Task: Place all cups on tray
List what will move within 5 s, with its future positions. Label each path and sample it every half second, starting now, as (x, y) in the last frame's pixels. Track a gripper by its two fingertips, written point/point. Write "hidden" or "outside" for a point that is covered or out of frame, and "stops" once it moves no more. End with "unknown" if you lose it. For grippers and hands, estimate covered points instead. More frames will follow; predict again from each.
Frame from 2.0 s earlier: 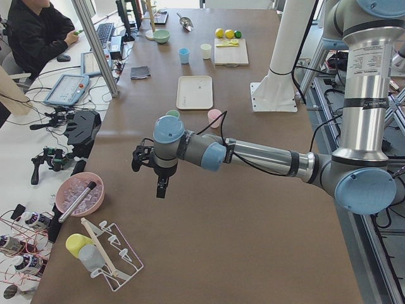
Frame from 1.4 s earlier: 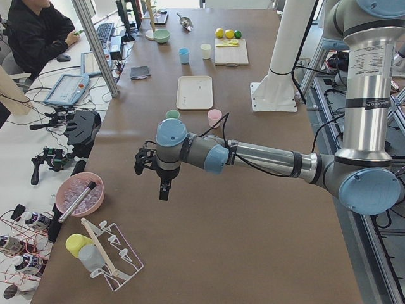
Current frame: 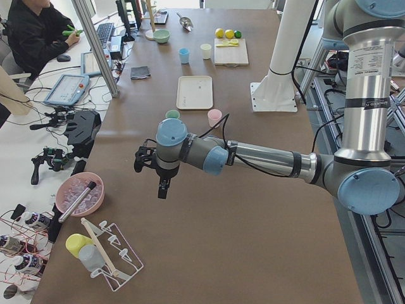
robot's left gripper: (163, 195)/(167, 175) (161, 194)/(166, 174) (158, 190)/(164, 170) (158, 191)/(164, 171) (158, 187)/(163, 167) (164, 175)/(166, 156) (178, 154)/(178, 136) (190, 141)/(189, 125) (193, 136)/(192, 121) (195, 133)/(194, 118) (201, 128)/(199, 114)
robot's right gripper: (203, 2)/outside (202, 3)/outside (201, 5)/(203, 0) (198, 11)/(199, 8) (197, 28)/(196, 24) (201, 43)/(201, 37) (204, 45)/(204, 39) (205, 45)/(205, 40) (208, 50)/(207, 44) (207, 50)/(207, 49) (203, 47)/(203, 46)

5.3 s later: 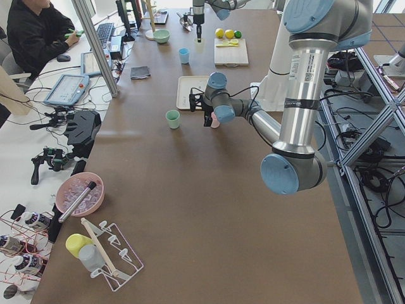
pink cup: (215, 118) (215, 118) (215, 118) (214, 117) (211, 112) (202, 99) (202, 94) (203, 90) (203, 89) (201, 95) (201, 97)
cream cup: (199, 46) (198, 48) (196, 51) (197, 57) (199, 65) (199, 71) (199, 75) (198, 77) stops
robot's left gripper: (205, 126)/(203, 112) (211, 126)/(209, 112) (216, 127)/(215, 114) (216, 125)/(216, 119) (212, 120)/(212, 120) (203, 104)/(203, 104) (201, 96)/(201, 95) (203, 92)/(203, 92) (204, 96)/(203, 96) (203, 100)/(203, 100) (203, 100)/(202, 95)
robot's right gripper: (200, 43)/(200, 43) (196, 41)/(196, 41) (196, 45)/(196, 45) (199, 56)/(199, 55) (200, 61)/(200, 61) (201, 68)/(201, 68) (199, 75)/(199, 75) (196, 75)/(197, 71) (187, 59)/(189, 53) (181, 46)/(183, 41) (179, 45)/(181, 39)

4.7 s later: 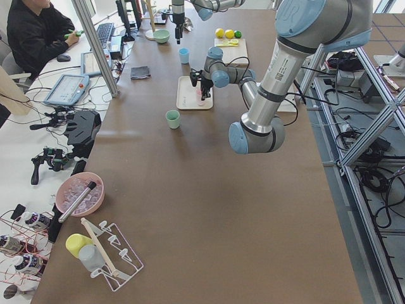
green cup: (173, 119) (173, 119) (173, 119) (173, 119) (173, 119) (173, 119) (173, 119) (173, 119) (171, 115) (170, 111) (168, 106)
blue cup: (184, 56) (184, 56) (184, 56) (184, 56) (184, 56) (183, 55) (181, 53) (179, 52) (181, 56) (183, 61) (185, 67)
robot's left gripper: (203, 100)/(202, 100) (204, 99)/(202, 90) (203, 96)/(200, 85) (200, 95)/(197, 83) (197, 91)/(195, 79) (185, 98)/(185, 87) (172, 117)/(174, 105) (167, 126)/(169, 115) (170, 126)/(172, 119) (172, 122)/(172, 121) (168, 112)/(168, 112)
robot's right gripper: (179, 44)/(181, 38) (182, 47)/(183, 40) (185, 54)/(186, 47) (185, 57)/(185, 51) (184, 55)/(184, 54) (183, 52)/(183, 51) (181, 49)/(181, 49) (180, 50)/(180, 50) (183, 56)/(183, 56) (184, 59)/(184, 59) (185, 66)/(185, 65)

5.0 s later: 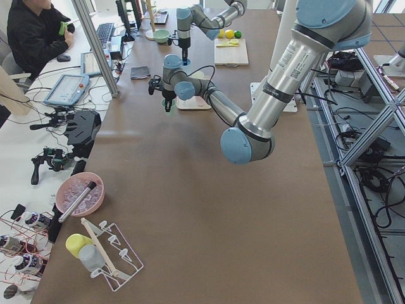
green cup: (168, 106) (173, 101) (178, 96) (182, 91) (182, 93) stops
blue cup: (185, 67) hidden hidden hidden hidden (185, 77) hidden hidden hidden (185, 77) (185, 77)
robot's left gripper: (168, 112)/(168, 112) (170, 101)/(170, 101) (178, 97)/(178, 97) (182, 96)/(182, 95) (183, 96)/(183, 95) (181, 95)/(181, 87) (170, 95)/(171, 83) (153, 118)/(155, 104) (153, 151)/(153, 136) (153, 186)/(156, 167) (166, 203)/(167, 181)
robot's right gripper: (185, 66)/(185, 65) (185, 73)/(185, 73) (185, 75)/(185, 72) (176, 63)/(178, 57) (170, 49)/(172, 43) (167, 34)/(169, 30) (172, 19)/(173, 14) (177, 12)/(177, 6) (182, 15)/(183, 9) (185, 8)/(187, 3) (192, 8)/(194, 2)

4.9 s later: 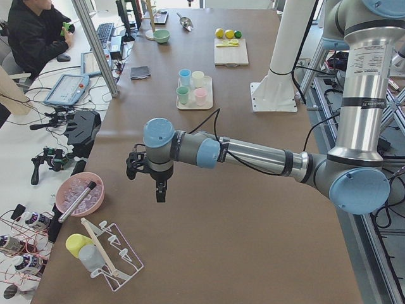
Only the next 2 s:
robot's left gripper: (162, 199)/(164, 178) (171, 208)/(171, 186) (173, 210)/(173, 188) stops

